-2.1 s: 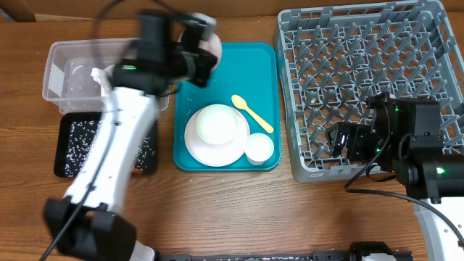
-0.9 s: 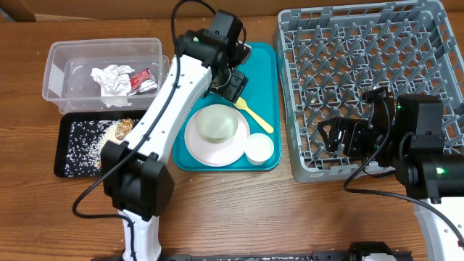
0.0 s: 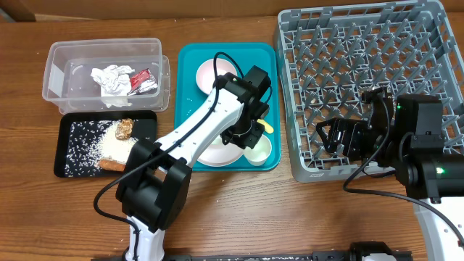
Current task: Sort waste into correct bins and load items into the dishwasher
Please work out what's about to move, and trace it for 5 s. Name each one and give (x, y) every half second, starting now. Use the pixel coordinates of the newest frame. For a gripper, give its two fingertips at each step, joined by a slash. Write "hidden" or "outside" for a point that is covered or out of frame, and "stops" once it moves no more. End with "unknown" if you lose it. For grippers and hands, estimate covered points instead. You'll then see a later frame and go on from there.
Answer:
white cup: (257, 149) (261, 125) (250, 84) (249, 82) (257, 80) (296, 76) (344, 123) (342, 144) (341, 152) stops
robot's left gripper: (243, 145)/(245, 146) (246, 115)/(246, 115) (235, 86)/(235, 86) (236, 86)/(236, 86) (238, 88)/(238, 85) (237, 85)/(241, 84) (223, 93)/(239, 101) (219, 95)/(236, 105) (216, 89)/(233, 95) (152, 72)/(178, 66) (120, 76)/(155, 65)
robot's right gripper: (319, 129)/(353, 130) (312, 119)/(343, 118) (263, 95)/(279, 83) (254, 93)/(264, 77) (249, 93)/(255, 79) (301, 80)/(312, 81) (347, 125)/(372, 132) (339, 137)/(364, 142) (321, 115)/(354, 122) (248, 107)/(270, 109) (235, 127)/(245, 128)

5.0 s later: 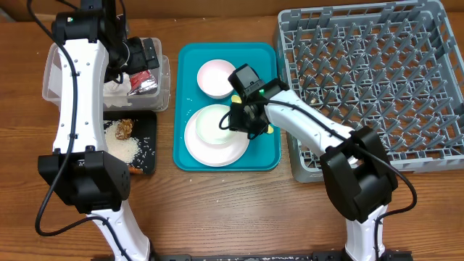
small pink bowl: (217, 78) (217, 78) (217, 78) (217, 78) (217, 78) (215, 79) (215, 79) (215, 79) (244, 67) (277, 53) (347, 42)
white bowl: (217, 124) (220, 127) hidden (342, 11) (331, 26) (307, 45) (298, 49) (298, 50) hidden hidden (298, 50)
robot's right gripper: (234, 127)/(246, 128) (246, 130)/(246, 130) (343, 17)/(343, 17) (353, 21)/(353, 21) (343, 40)/(343, 40) (319, 63)/(327, 62) (284, 54)/(309, 50) (230, 73)/(248, 74) (234, 89)/(238, 90) (273, 64)/(273, 64) (368, 77)/(369, 77)

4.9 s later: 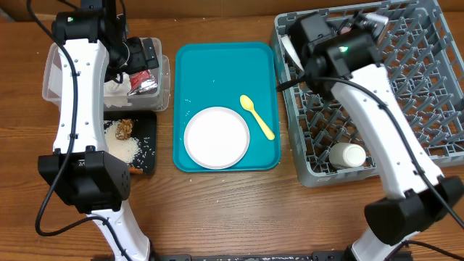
small pink bowl: (347, 38) (348, 62) (343, 73) (329, 88) (315, 102) (310, 106) (310, 106) (310, 107) (310, 107) hidden hidden
pink plate: (217, 138) (217, 138) (217, 138) (217, 138) (217, 138) (217, 138) (217, 138) (212, 138) (206, 141) (263, 55) (327, 31)
robot's right gripper: (373, 69)/(373, 69) (365, 80)/(365, 80) (357, 87)/(357, 87) (342, 98)/(348, 99) (320, 103)/(342, 105) (275, 115)/(301, 115) (237, 132)/(258, 132) (237, 146)/(247, 148) (238, 149)/(239, 149) (287, 80)/(287, 80) (388, 55)/(388, 55)

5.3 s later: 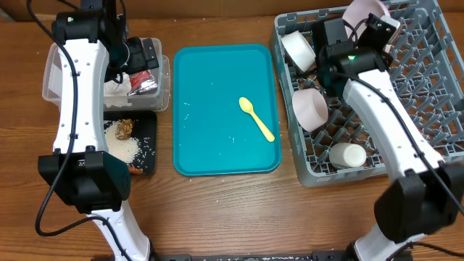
pink plate: (368, 26) (351, 54) (347, 60) stops
yellow spoon: (256, 119) (256, 119) (256, 119) (256, 119) (256, 119) (250, 114) (295, 97) (367, 90) (360, 119) (359, 125) (359, 129)
robot's right gripper: (389, 60)/(389, 60) (365, 65)/(384, 74) (287, 51)/(324, 51) (249, 120)/(269, 110) (251, 123)/(264, 117) (256, 131)/(259, 131) (275, 86)/(278, 86) (373, 102)/(375, 104) (365, 105)/(368, 115) (368, 104)/(406, 126) (398, 155)/(451, 171)

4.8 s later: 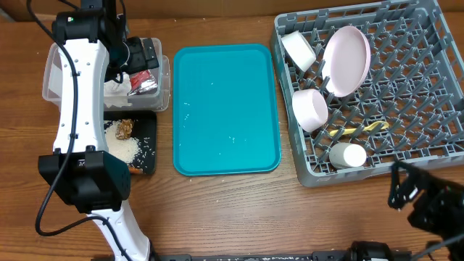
robot's left gripper: (119, 76)/(155, 65) (119, 76)/(155, 64) (119, 76)/(154, 64) (119, 76)/(154, 64) (110, 63)/(154, 53) (97, 120)/(141, 114) (113, 148)/(152, 144) (122, 156)/(159, 151) stops
robot's right gripper: (395, 166)/(446, 184) (365, 141)/(410, 144) (344, 144)/(379, 147) stops

